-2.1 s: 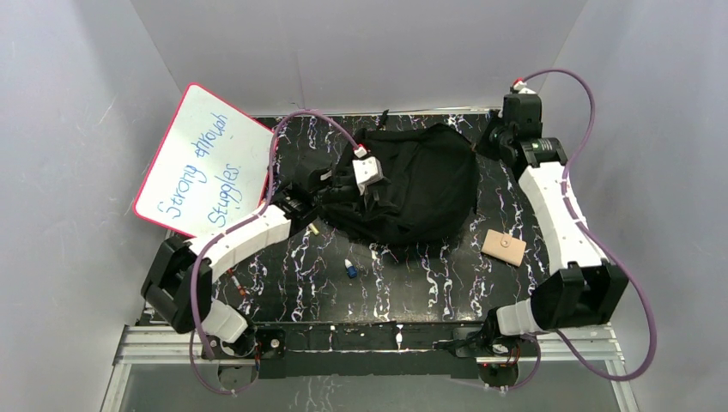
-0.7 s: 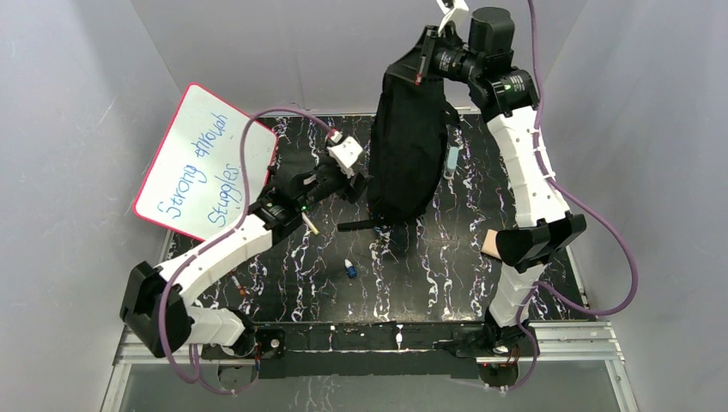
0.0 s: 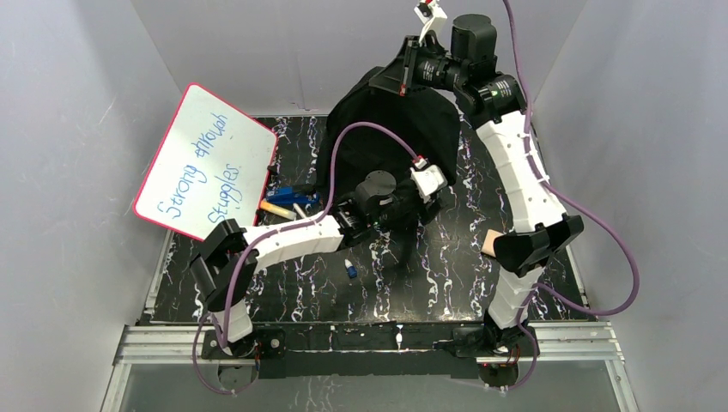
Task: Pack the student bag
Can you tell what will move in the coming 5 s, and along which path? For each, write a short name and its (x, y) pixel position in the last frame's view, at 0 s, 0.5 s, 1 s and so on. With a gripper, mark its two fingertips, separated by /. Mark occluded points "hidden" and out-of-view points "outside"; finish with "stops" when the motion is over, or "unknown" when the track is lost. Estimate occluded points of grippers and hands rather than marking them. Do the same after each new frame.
black fabric backpack: (389, 147) (384, 155) (381, 166) (379, 170) (378, 173) (378, 175) stops
left gripper: (444, 206)/(440, 199) (379, 235)/(364, 201) (366, 200)/(364, 191) (368, 199)/(365, 191) (377, 196)/(374, 188) (381, 181)/(377, 175) (371, 183)/(368, 177) (365, 183)/(361, 179) (361, 172)/(357, 167) (390, 171)/(386, 164) (396, 168)/(392, 162)
right gripper: (370, 81)/(372, 85) (371, 102)/(373, 107) (369, 146)/(371, 151) (377, 161)/(379, 165) (382, 171)/(384, 176) (384, 173)/(387, 177) (403, 158)/(406, 162) (411, 160)/(413, 164) (408, 160)/(410, 164) (405, 165)/(407, 170) (395, 163)/(397, 168)

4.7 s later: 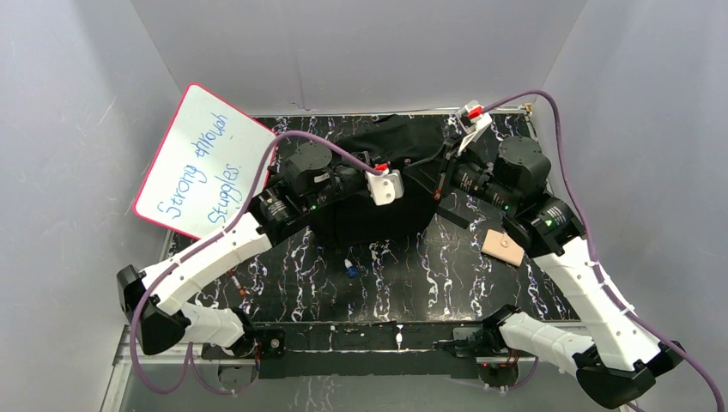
left gripper: (400, 171)/(396, 164) (394, 167)/(390, 162) (387, 165)/(383, 160) (383, 170)/(380, 165) (381, 176)/(378, 171) (381, 175)/(378, 171) (381, 174)/(377, 170) (384, 174)/(380, 168) (393, 174)/(388, 163) (403, 174)/(397, 159) (420, 179)/(412, 163)
right gripper: (404, 167)/(406, 172) (390, 162)/(393, 166) (388, 163)/(390, 167) (393, 173)/(395, 177) (400, 185)/(403, 189) (417, 185)/(419, 190) (439, 182)/(442, 187) (450, 181)/(452, 185) (445, 178)/(447, 183) stops

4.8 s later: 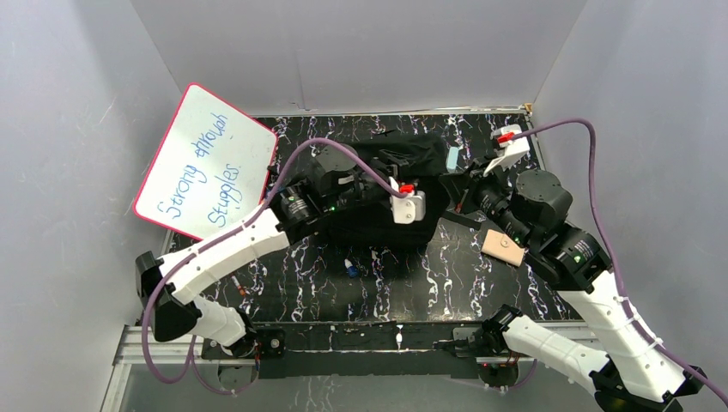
left gripper: (415, 178)/(407, 160) (429, 183)/(421, 169) (436, 185)/(429, 174) (436, 184)/(429, 174) (436, 180)/(428, 170) (434, 177)/(426, 168) (432, 174)/(424, 166) (430, 172)/(423, 165) (419, 160)/(413, 154) (412, 151)/(406, 146) (412, 161)/(404, 155)
right gripper: (438, 175)/(440, 180) (443, 179)/(445, 183) (450, 183)/(453, 187) (449, 191)/(451, 196) (446, 209)/(448, 213) (443, 217)/(445, 221) (440, 225)/(442, 229) (438, 231)/(440, 236) (439, 217)/(450, 241) (437, 208)/(445, 239) (430, 165)/(430, 205)

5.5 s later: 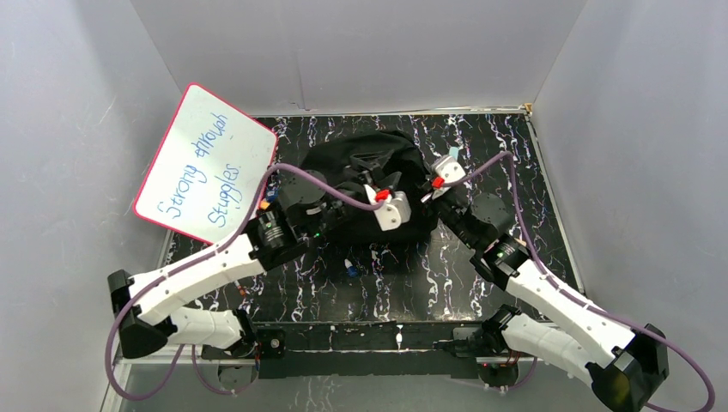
black fabric backpack: (371, 189) (375, 179) (380, 169) (384, 166) (387, 167) (387, 168) (387, 168) (387, 168) (390, 172) (393, 176) (397, 180)
left gripper: (400, 174)/(377, 158) (365, 196)/(348, 182) (331, 217)/(320, 206) (331, 232)/(321, 223) (345, 229)/(333, 222) (352, 206)/(338, 203) (348, 204)/(340, 199) (346, 203)/(340, 199) (360, 212)/(354, 208) (375, 222)/(369, 217) (390, 232)/(384, 226)
right gripper: (420, 175)/(416, 198) (422, 161)/(418, 188) (425, 146)/(419, 177) (433, 140)/(426, 174) (440, 141)/(432, 173) (439, 146)/(431, 174) (439, 147)/(431, 174) (439, 148)/(431, 175) (443, 150)/(434, 177) (447, 152)/(438, 180) (451, 154)/(441, 182)

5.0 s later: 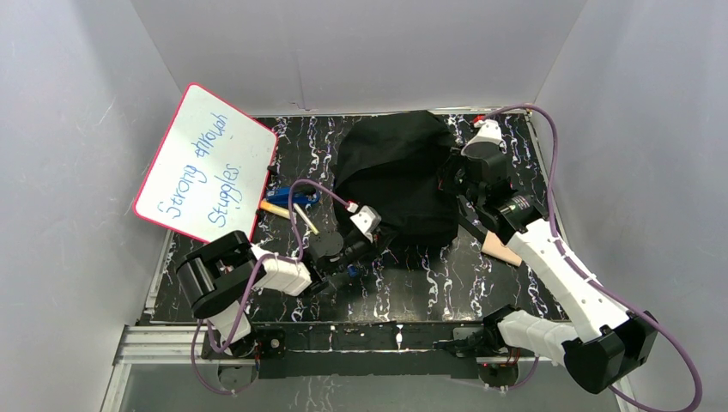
black fabric backpack: (397, 180) (398, 186) (398, 191) (398, 191) (397, 191) (398, 191) (400, 191) (399, 190) (403, 188) (406, 187) (410, 187)
left gripper: (391, 232)/(384, 226) (373, 231)/(367, 226) (362, 231)/(356, 226) (362, 231)/(356, 226) (362, 231)/(356, 226) (362, 231)/(356, 226) (363, 232)/(357, 228) (358, 219)/(352, 214) (363, 222)/(357, 217) (368, 225)/(363, 219) (400, 246)/(395, 239)
right gripper: (452, 154)/(441, 182) (462, 156)/(443, 176) (442, 153)/(423, 178) (377, 156)/(373, 197) (338, 187)/(345, 218) (337, 194)/(345, 216) (340, 191)/(345, 201) (342, 169)/(347, 175) (357, 143)/(361, 148) (371, 117)/(376, 121) (380, 112)/(384, 116)

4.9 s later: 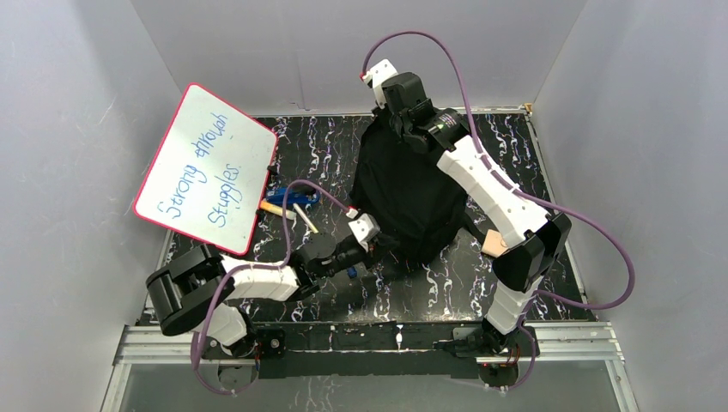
black fabric backpack: (409, 187) (412, 188) (413, 188) (417, 186) (428, 187) (438, 189) stops
left gripper: (398, 245)/(392, 238) (414, 253)/(408, 246) (417, 262)/(411, 253) (377, 263)/(376, 248) (378, 249)/(383, 231) (380, 234)/(391, 216) (387, 225)/(393, 215) (391, 221)/(393, 214) (392, 225)/(394, 220) (393, 232)/(394, 228) (396, 234)/(397, 230)
right gripper: (379, 113)/(383, 116) (384, 109)/(389, 113) (388, 107)/(392, 110) (401, 105)/(406, 108) (427, 108)/(432, 112) (450, 112)/(455, 115) (451, 113)/(455, 116) (451, 114)/(456, 118) stops

